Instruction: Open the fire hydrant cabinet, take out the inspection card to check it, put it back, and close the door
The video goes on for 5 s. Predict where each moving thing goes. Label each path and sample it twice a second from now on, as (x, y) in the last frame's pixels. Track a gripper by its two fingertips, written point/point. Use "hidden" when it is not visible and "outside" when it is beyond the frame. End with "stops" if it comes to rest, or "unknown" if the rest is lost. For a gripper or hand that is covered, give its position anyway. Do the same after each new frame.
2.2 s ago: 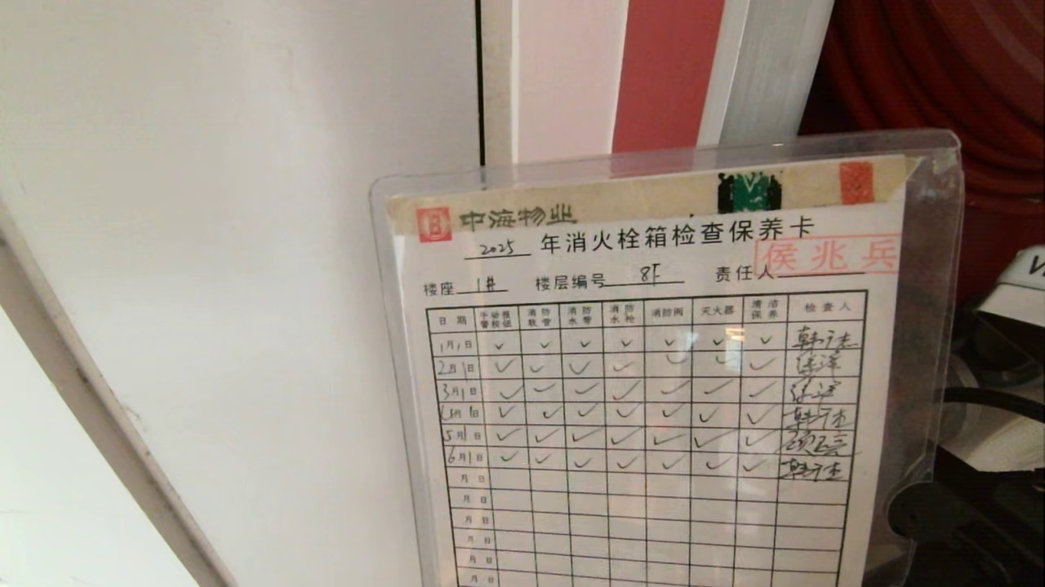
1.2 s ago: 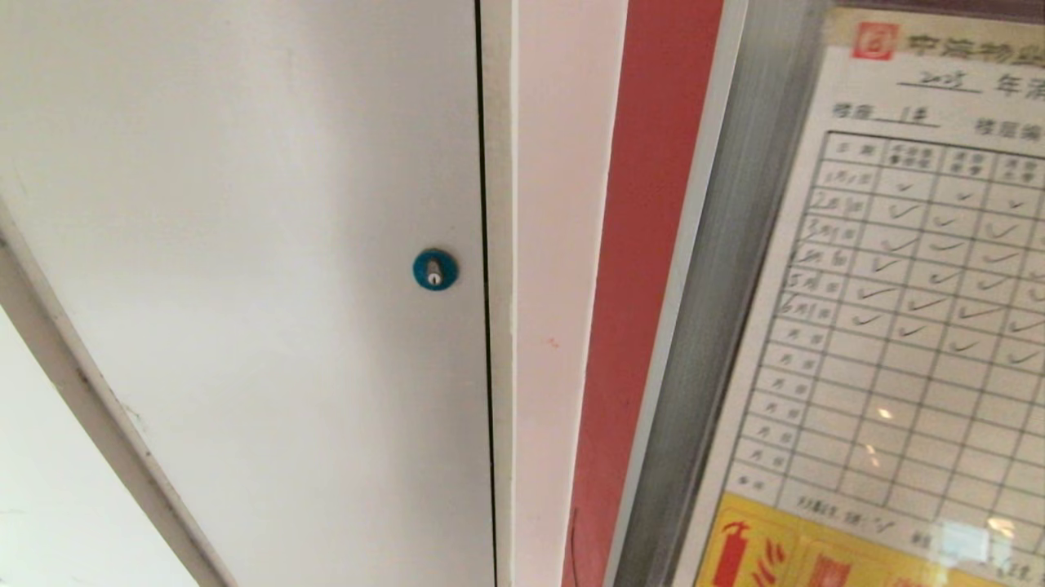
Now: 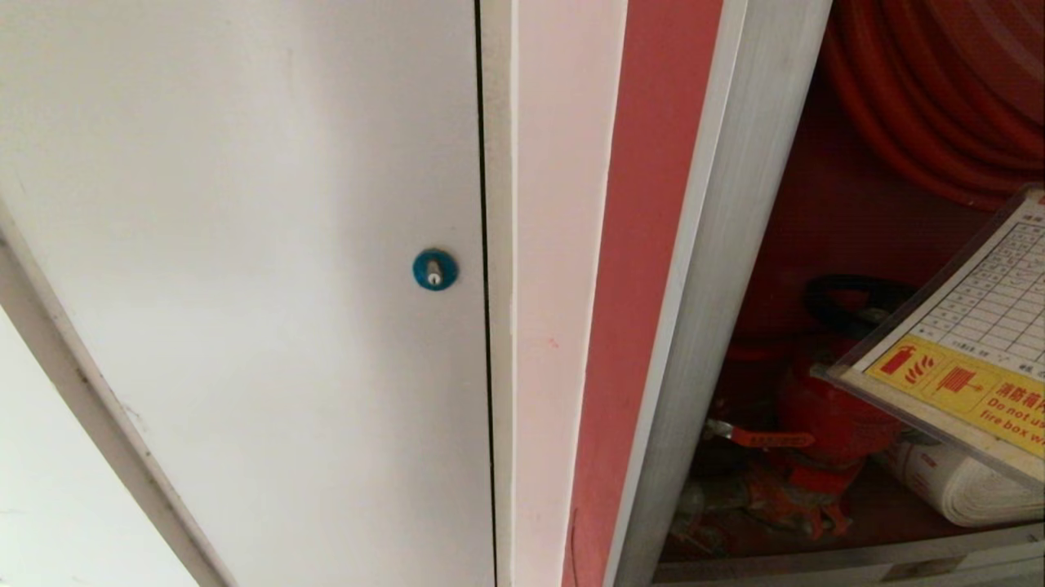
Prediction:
laminated inspection card: (1043, 334) (1038, 351) (1032, 369) (1012, 354) (969, 330) (915, 302) (891, 293) (892, 306) (892, 321) (889, 329) (888, 331)
robot's right gripper: outside outside outside outside (1043, 312)/(1043, 315) (952, 269)/(952, 272) (900, 258)/(900, 261) (891, 252)/(891, 277) (898, 240)/(895, 339) (970, 258)/(952, 403) outside

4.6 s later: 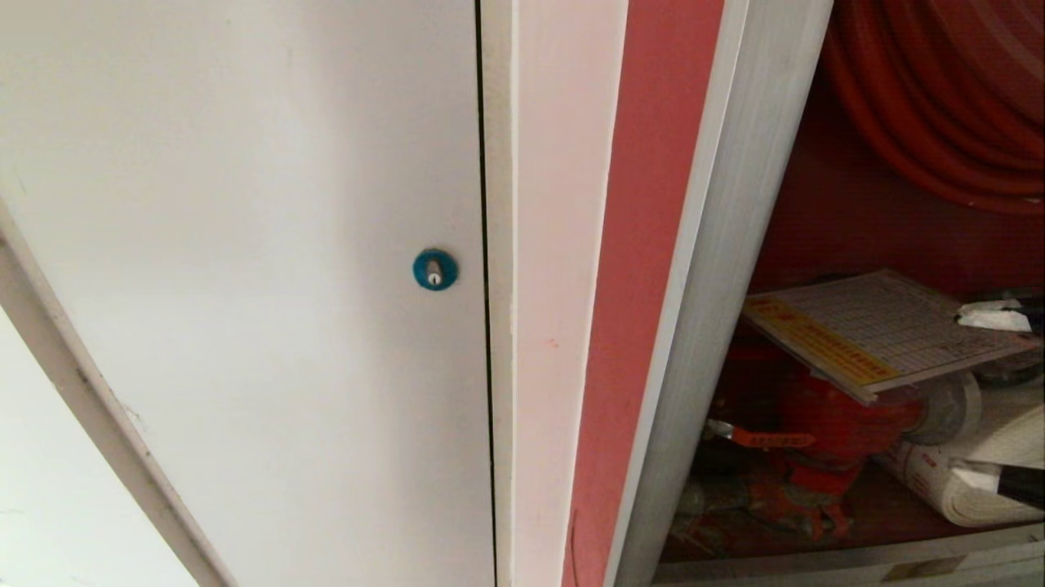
robot's right gripper: (981, 275)/(967, 425) outside (1007, 447)/(1008, 447) (917, 373)/(919, 373) (880, 366)/(881, 366) (919, 370)/(920, 370) outside outside outside outside outside

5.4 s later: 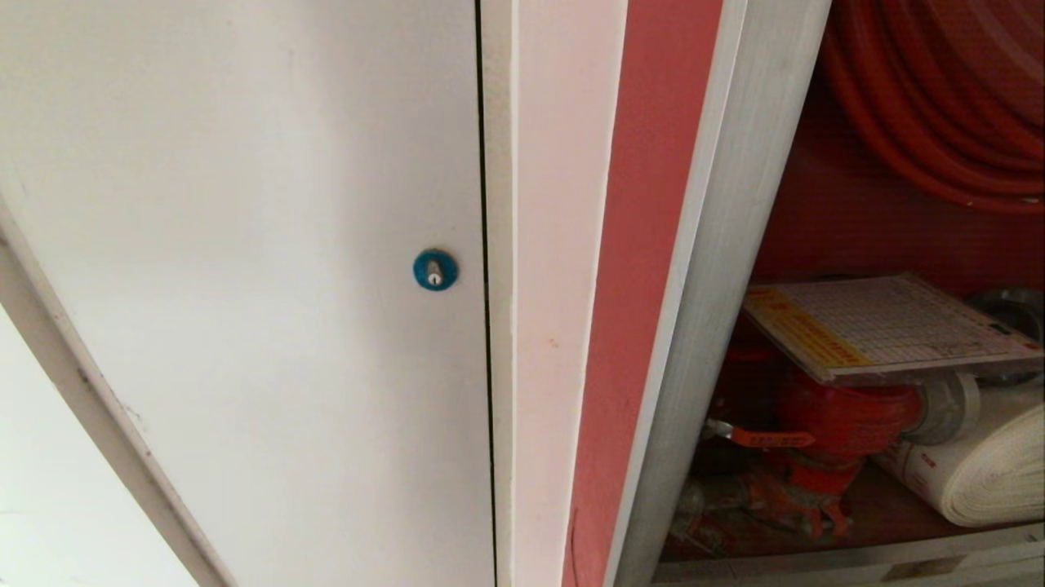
laminated inspection card: (890, 324) (890, 324) (890, 324) (890, 324) (883, 318) (839, 291) (773, 250) (730, 223) (702, 205) (687, 196) (684, 194)
frosted glass cabinet door: hidden hidden hidden hidden hidden hidden (1043, 285) (1043, 255) (1043, 221) (1043, 200) (1042, 196)

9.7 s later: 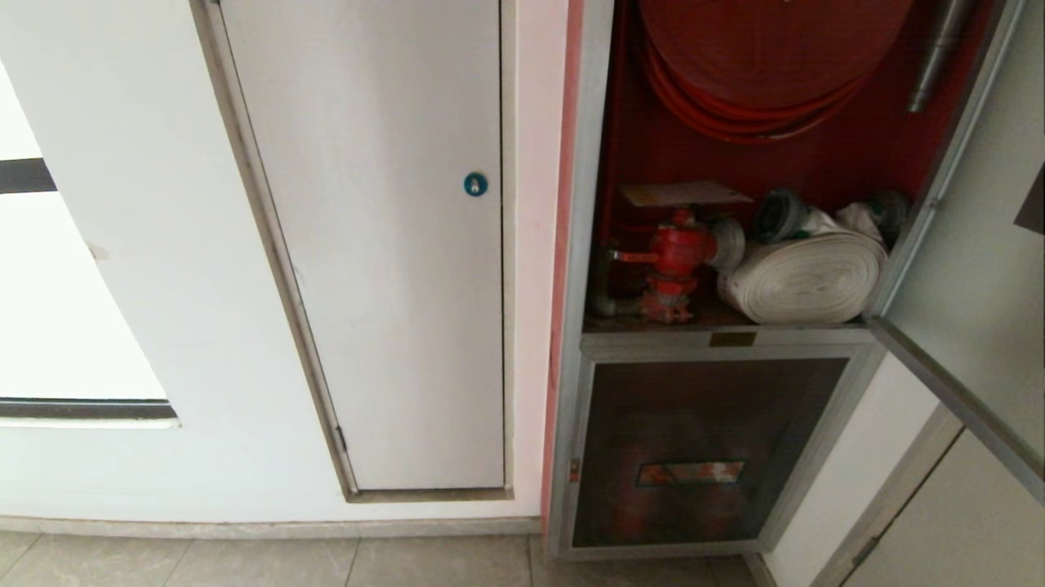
frosted glass cabinet door: (1042, 196) (1042, 196) (1042, 196) (1042, 196) (1039, 197) (1030, 202) (1020, 207) (1003, 211) (961, 206) (882, 183) (834, 164)
robot's right gripper: outside outside outside outside outside outside outside outside outside (895, 144)/(896, 145) (784, 156)/(785, 156)

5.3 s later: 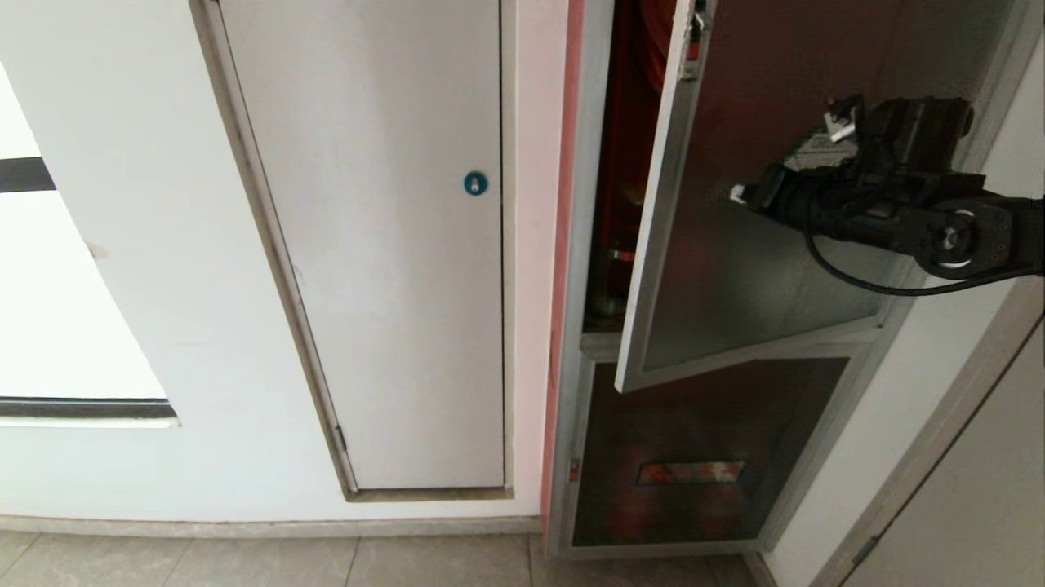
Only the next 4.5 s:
robot's right gripper: (751, 170)/(752, 170) (704, 203)/(705, 203) (743, 212)/(744, 212) outside outside outside outside outside outside outside

